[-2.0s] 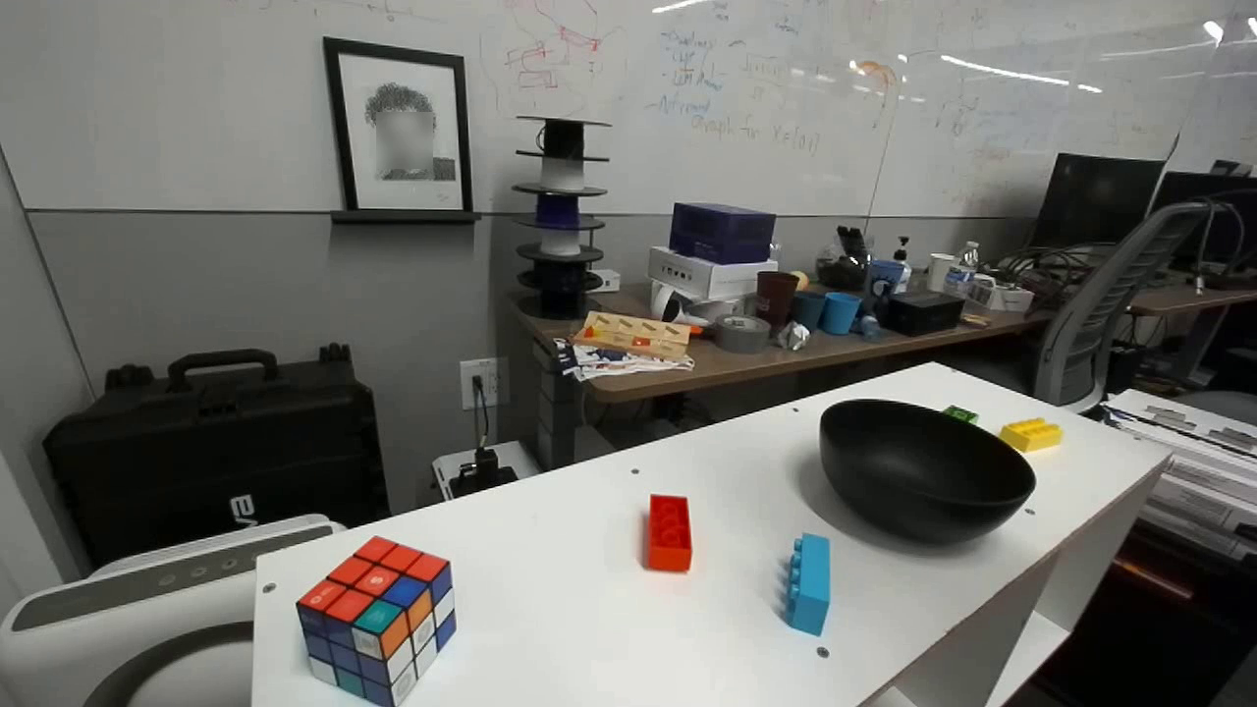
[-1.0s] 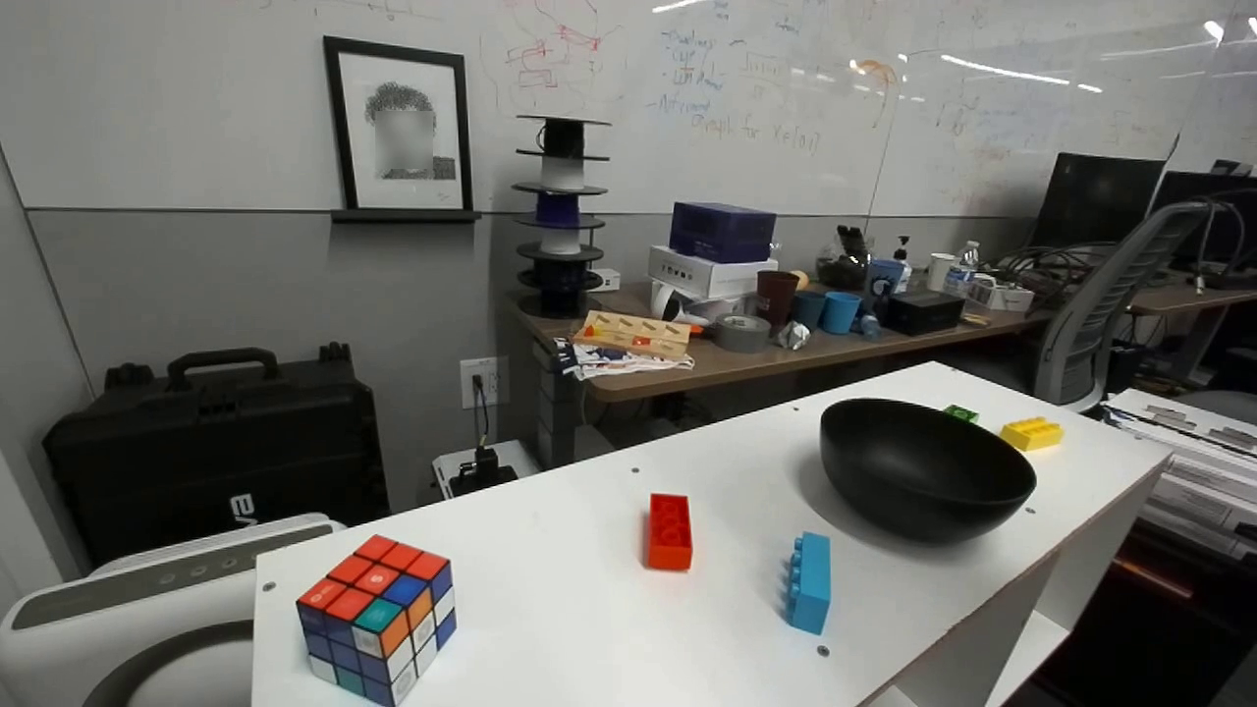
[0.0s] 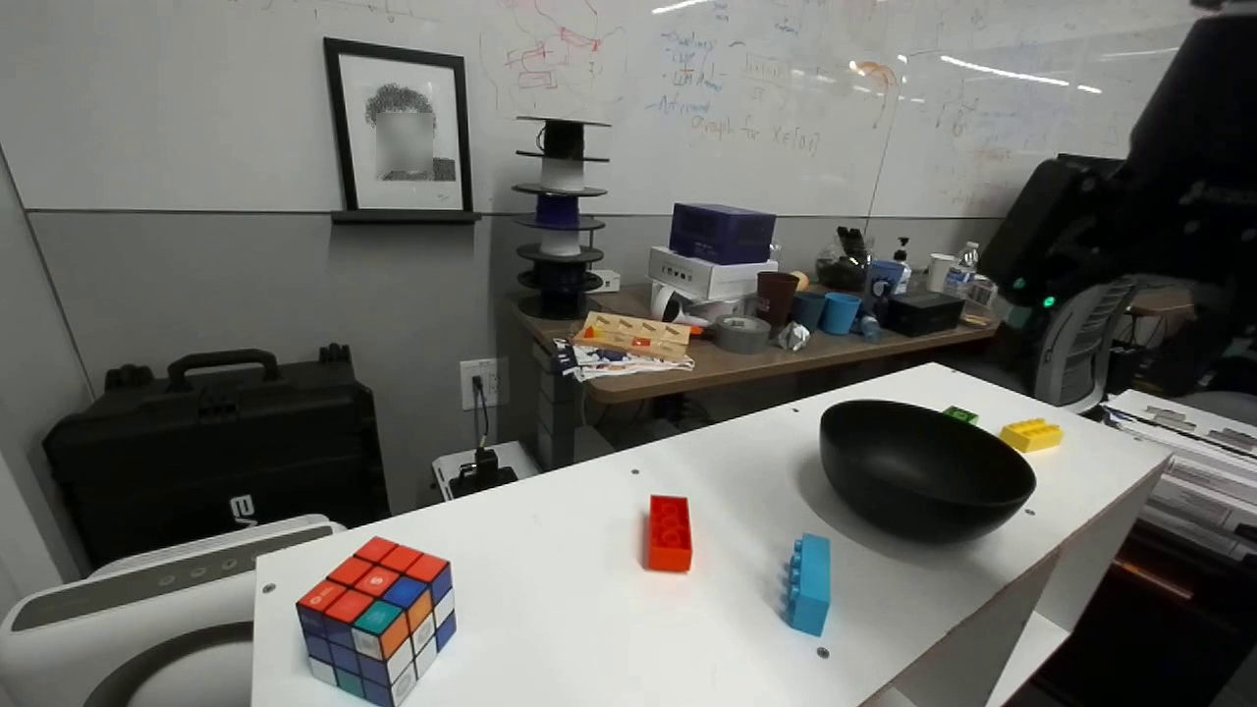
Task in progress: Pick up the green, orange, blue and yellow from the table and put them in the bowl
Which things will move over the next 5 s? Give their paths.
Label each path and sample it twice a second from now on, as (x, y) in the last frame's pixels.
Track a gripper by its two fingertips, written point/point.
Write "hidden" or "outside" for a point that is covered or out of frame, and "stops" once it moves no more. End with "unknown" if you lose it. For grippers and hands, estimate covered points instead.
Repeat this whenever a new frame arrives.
blue toy brick: (809, 583) (808, 584) (807, 585) (791, 586) (771, 587) (766, 587) (764, 587) (744, 587) (747, 586) (778, 580) (830, 489)
gripper: (1156, 382)/(1006, 364) (1043, 500)/(905, 479) (952, 584)/(822, 574) (895, 586)/(767, 583) (891, 574)/(758, 572) (886, 552)/(753, 548) (878, 582)/(752, 581) (842, 585)/(718, 586) (838, 591)/(719, 594) (808, 598)/(754, 601) (831, 608)/(794, 613)

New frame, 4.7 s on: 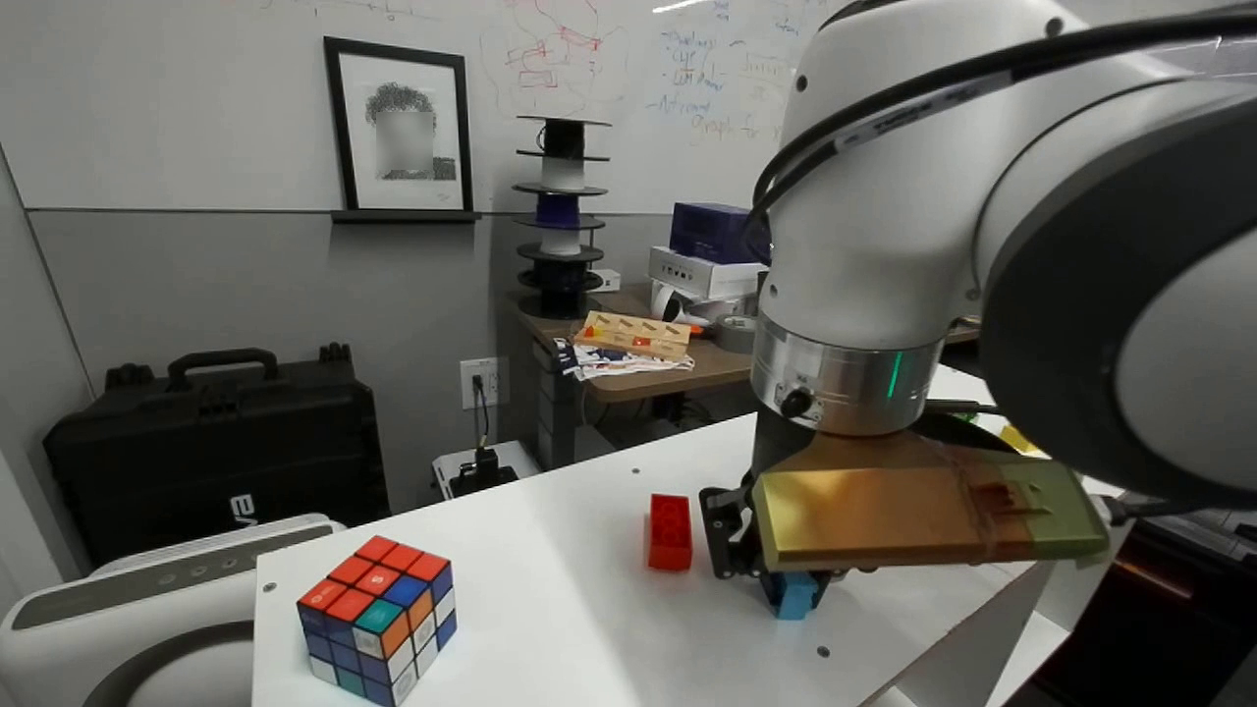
blue toy brick: (790, 577) (850, 444) (911, 311) (958, 328) (1003, 368) (968, 412) (911, 468) (896, 483) stops
gripper: (804, 597)/(767, 599) (858, 595)/(818, 601) (918, 348)/(873, 348) (1031, 304)/(990, 302) (1043, 385)/(1005, 383) (987, 433)/(953, 433) (989, 422)/(900, 430) (1010, 410)/(899, 421) (987, 403)/(879, 426) (886, 443)/(785, 484) (777, 459)/(672, 473)

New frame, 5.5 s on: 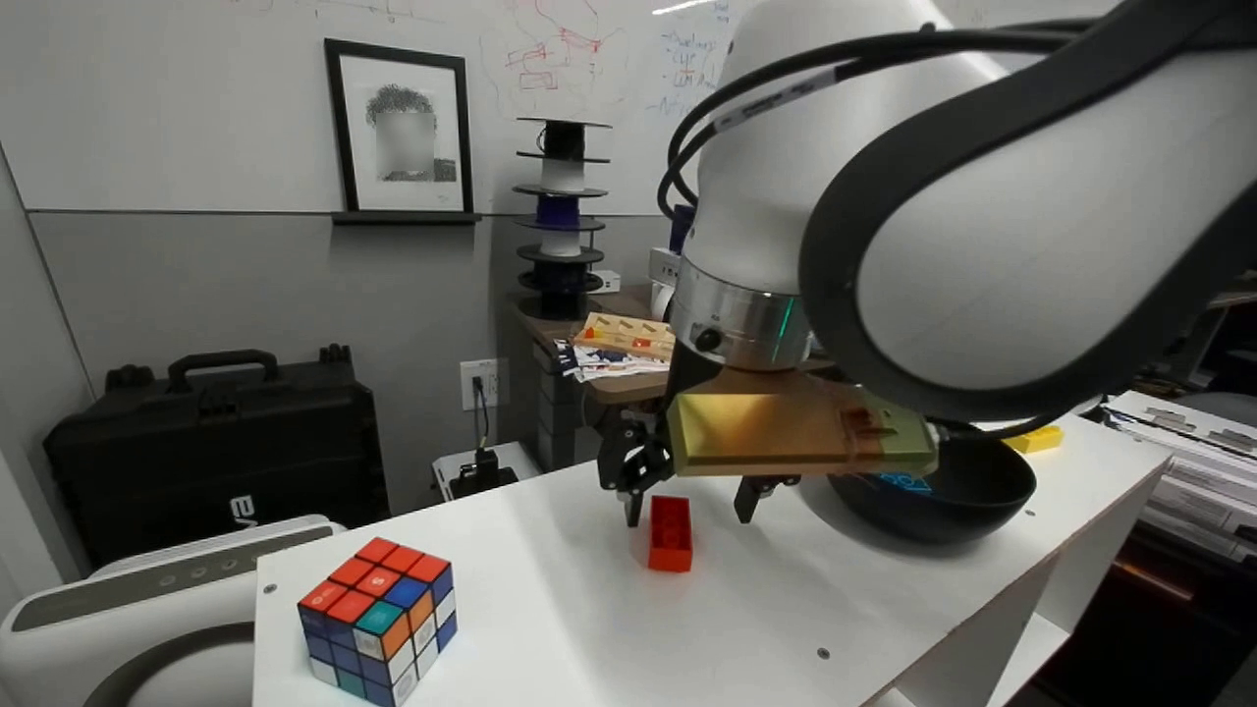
red-orange toy brick: (670, 532) (708, 493) (746, 454) (804, 412) (905, 396) (900, 454) (888, 458) stops
gripper: (736, 512)/(634, 517) (688, 537)/(609, 543) (685, 518)/(645, 522) (815, 403)/(774, 404) (932, 396)/(895, 397) (916, 456)/(867, 464) (950, 350)/(864, 370) (1029, 305)/(935, 299) (1024, 334)/(938, 309) (995, 394)/(916, 369) (980, 424)/(902, 400)

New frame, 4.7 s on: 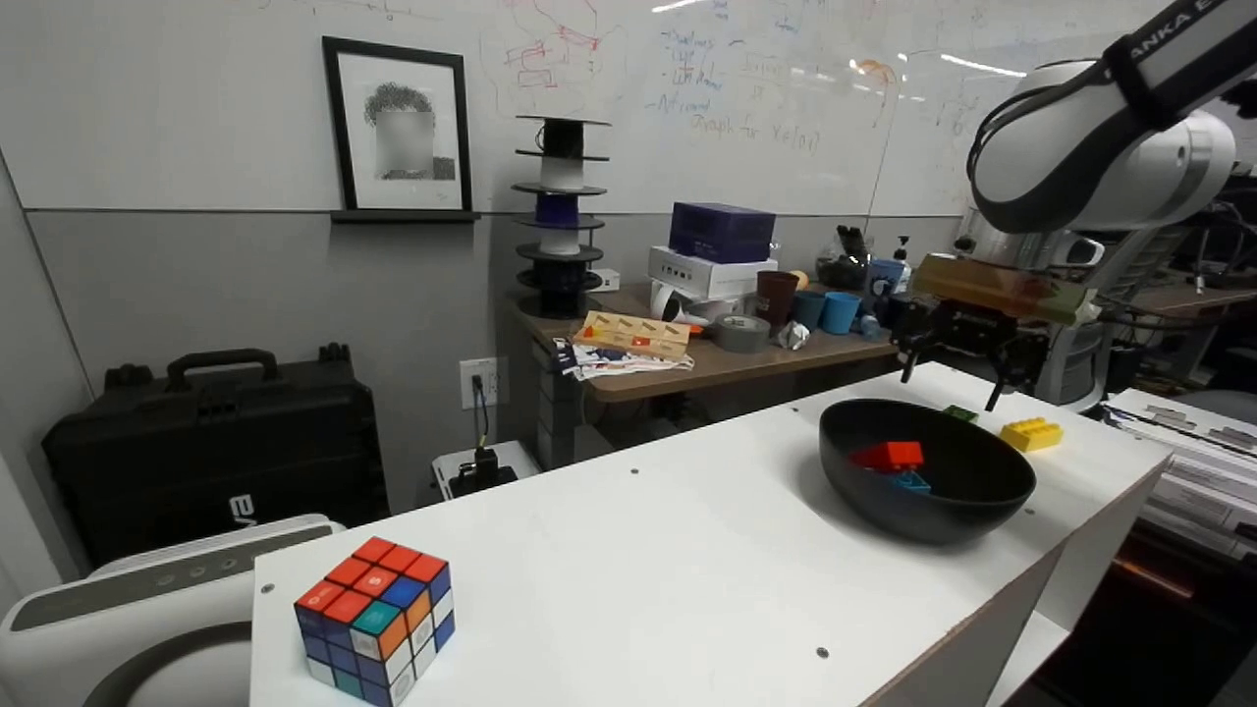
green toy brick: (953, 420) (948, 419) (920, 407) (886, 371) (906, 367) (933, 440) (943, 487) stops
gripper: (987, 408)/(909, 384) (972, 430)/(904, 409) (929, 427)/(900, 418) (896, 382)/(864, 373) (919, 373)/(878, 367) (961, 415)/(895, 412) (963, 378)/(867, 374) (1061, 321)/(963, 298) (1121, 342)/(1023, 310) (1107, 351)/(1012, 318) (1088, 386)/(1001, 350)

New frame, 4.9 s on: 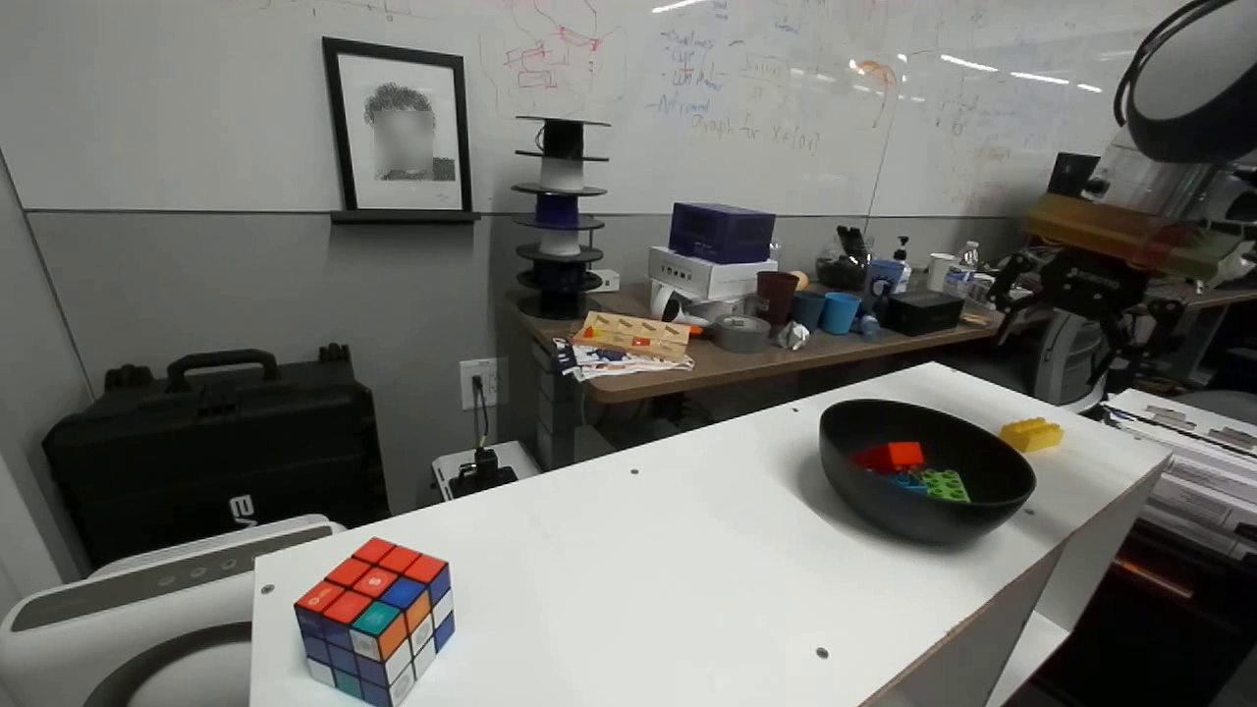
yellow toy brick: (1031, 434) (1031, 434) (1031, 434) (1031, 434) (1025, 432) (1007, 412) (983, 364) (1015, 381) (998, 418) (951, 474) (933, 499)
gripper: (1089, 383)/(1001, 347) (1102, 404)/(1015, 374) (1094, 429)/(1010, 404) (1086, 446)/(1003, 423) (1054, 443)/(1008, 430) (1041, 434)/(1009, 425) (999, 374)/(969, 362) (1035, 389)/(994, 375) (1004, 429)/(962, 412) (1014, 441)/(937, 411) (1064, 395)/(952, 358)

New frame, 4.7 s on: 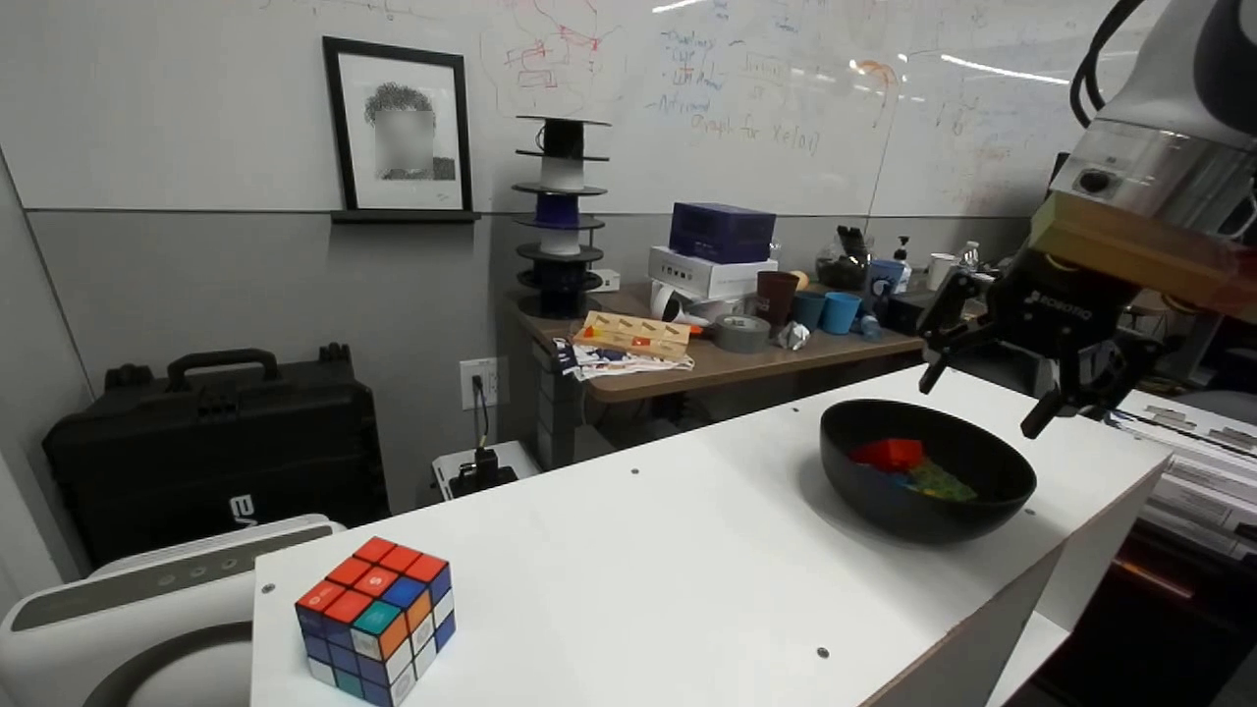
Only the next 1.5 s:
gripper: (1021, 432)/(927, 394) (1146, 386)/(1015, 365) outside/(1255, 293) outside

